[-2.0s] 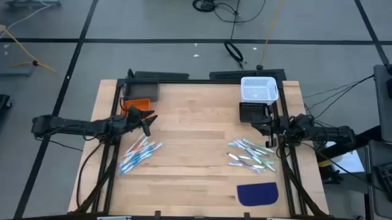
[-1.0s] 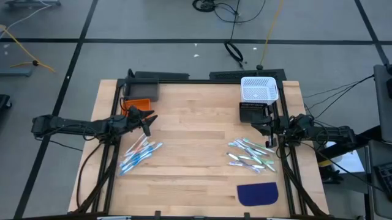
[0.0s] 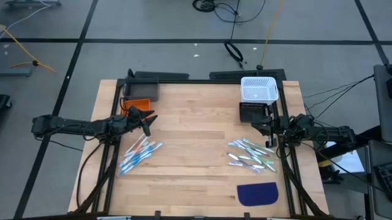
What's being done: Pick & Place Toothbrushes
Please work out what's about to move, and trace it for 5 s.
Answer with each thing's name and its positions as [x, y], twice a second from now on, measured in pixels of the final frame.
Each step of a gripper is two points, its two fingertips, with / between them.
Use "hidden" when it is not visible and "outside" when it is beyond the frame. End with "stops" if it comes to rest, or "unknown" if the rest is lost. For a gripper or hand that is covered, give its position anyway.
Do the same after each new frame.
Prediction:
green and white toothbrush: [257, 156] [257, 156] [257, 156] [257, 156] [257, 156] [257, 156] [257, 156] [257, 156] [257, 156] [253, 152] [250, 149]
robot's right gripper: [249, 127]/[249, 126] [256, 123]/[256, 122] [246, 126]/[246, 125] [246, 138]/[246, 138] [250, 147]/[250, 147] [251, 149]/[252, 147] [250, 151]/[252, 147] [249, 151]/[251, 147] [250, 151]/[251, 149] [248, 147]/[248, 147] [245, 143]/[245, 143]

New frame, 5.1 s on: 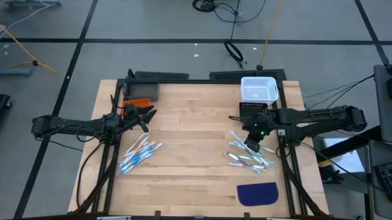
green and white toothbrush: [250, 149] [244, 147] [227, 137] [220, 123] [217, 117] [218, 117] [218, 117] [218, 117] [219, 118] [214, 124] [200, 119]
purple and white toothbrush: [245, 145] [240, 143] [225, 134] [219, 121] [217, 115] [217, 115] [217, 115] [218, 115] [218, 117] [214, 129] [211, 138]
robot's left gripper: [154, 107]/[157, 110] [155, 107]/[157, 110] [159, 112]/[160, 116] [181, 116]/[182, 121] [207, 118]/[209, 123] [212, 119]/[214, 124] [216, 121]/[218, 127] [221, 125]/[223, 130] [222, 127]/[222, 128] [215, 130]/[215, 130] [203, 124]/[203, 124]
robot's right gripper: [245, 143]/[245, 143] [239, 142]/[239, 142] [224, 132]/[224, 132] [218, 116]/[218, 116] [218, 113]/[218, 113] [218, 113]/[218, 113] [218, 113]/[218, 113] [218, 113]/[218, 113] [218, 113]/[218, 113] [218, 117]/[218, 115] [218, 122]/[218, 117]

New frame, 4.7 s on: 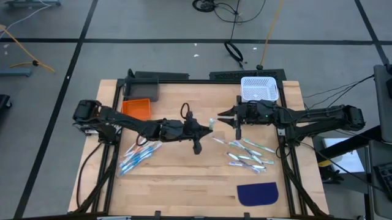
green and white toothbrush: [211, 128] [192, 113] [174, 98] [157, 88] [145, 85] [144, 86] [143, 88] stops
robot's left gripper: [212, 130]/[212, 130] [194, 117]/[194, 117] [172, 100]/[172, 100] [155, 84]/[155, 84] [143, 77]/[143, 77] [139, 80]/[139, 80] [138, 83]/[138, 83] [137, 83]/[138, 84] [136, 85]/[138, 87] [134, 88]/[137, 92] [134, 107]/[138, 112]
robot's right gripper: [218, 119]/[218, 115] [218, 124]/[218, 119] [219, 129]/[218, 124] stops

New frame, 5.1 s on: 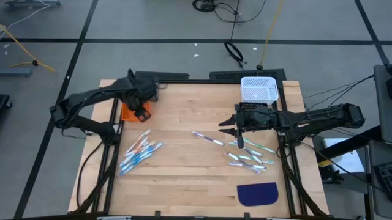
orange and white toothbrush: [137, 143] [137, 143] [137, 143] [138, 143] [140, 139] [152, 136] [182, 127] [203, 123] [208, 123] [209, 123] [215, 117]
robot's left gripper: [135, 111]/[138, 116] [133, 134]/[137, 138] [133, 139]/[137, 143] [135, 139]/[139, 143] [140, 140]/[140, 140] [153, 132]/[153, 132] [188, 126]/[188, 126] [204, 124]/[204, 124] [210, 125]/[210, 125] stops
robot's right gripper: [219, 130]/[219, 125] [219, 130]/[219, 126] [219, 130]/[219, 126] [219, 130]/[219, 126] [219, 130]/[219, 126] [219, 130]/[219, 126] [216, 130]/[216, 126] [209, 127]/[209, 122] [209, 124]/[209, 119] stops

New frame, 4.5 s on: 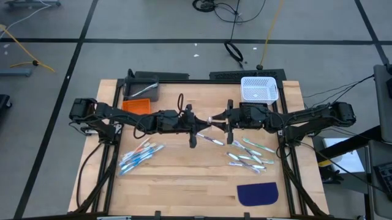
orange and white toothbrush: [209, 123] [215, 117] [222, 111] [232, 103] [250, 95] [258, 89] [257, 90] [256, 91] stops
robot's right gripper: [209, 121]/[209, 118] [208, 121]/[208, 121] [214, 116]/[214, 116] [234, 98]/[234, 98] [250, 85]/[250, 85] [261, 79]/[261, 79] [261, 80]/[261, 79] [261, 79]/[261, 78] [258, 82]/[262, 79] [253, 84]/[258, 79] [235, 107]/[237, 102]

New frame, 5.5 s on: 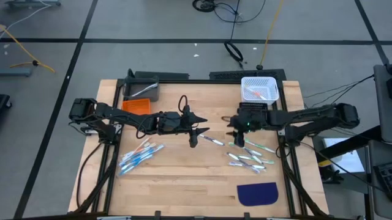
purple and white toothbrush: [208, 138] [208, 138] [208, 138] [208, 139] [209, 133] [209, 128] [210, 124] [211, 119] [211, 120] [211, 122] [210, 124]
robot's right gripper: [226, 133]/[227, 127] [220, 144]/[221, 137] [217, 147]/[218, 140] [218, 145]/[219, 141] [217, 141]/[217, 140] [216, 131]/[216, 130] [219, 121]/[219, 121] [219, 125]/[219, 124] [218, 126]/[219, 126] stops

